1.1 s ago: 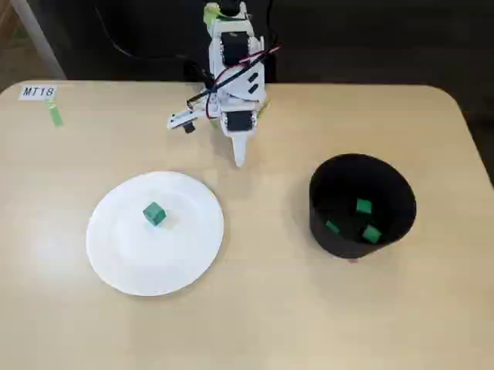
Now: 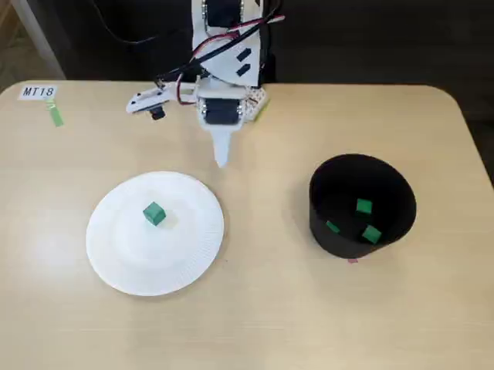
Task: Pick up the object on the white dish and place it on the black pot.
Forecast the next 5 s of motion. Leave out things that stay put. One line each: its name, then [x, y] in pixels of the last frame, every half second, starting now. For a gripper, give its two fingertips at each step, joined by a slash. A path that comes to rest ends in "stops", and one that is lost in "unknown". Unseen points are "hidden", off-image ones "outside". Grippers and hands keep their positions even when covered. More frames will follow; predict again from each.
green cube: [154, 214] [154, 214] [154, 214] [154, 214] [155, 214] [148, 210] [249, 191] [376, 168] [377, 197] [346, 218] [346, 218]
gripper: [218, 166]/[218, 166] [176, 163]/[176, 163] [168, 181]/[151, 197] [163, 195]/[140, 220] [165, 207]/[148, 226] [161, 212]/[154, 220] [193, 187]/[188, 191] [377, 169]/[387, 171] [376, 195]/[386, 198] [367, 194]/[404, 207] [311, 168]/[311, 168]

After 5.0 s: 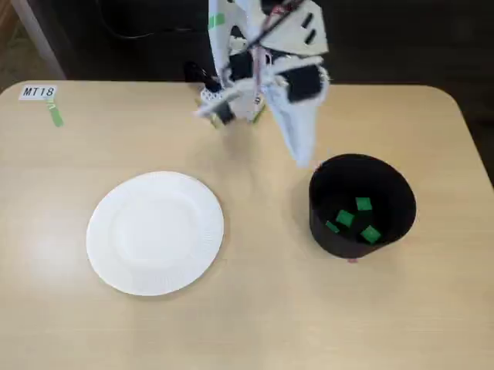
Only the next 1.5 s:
gripper: [311, 168]/[311, 168] [236, 142]/[236, 142] [237, 160]/[237, 160] [239, 166]/[239, 166]

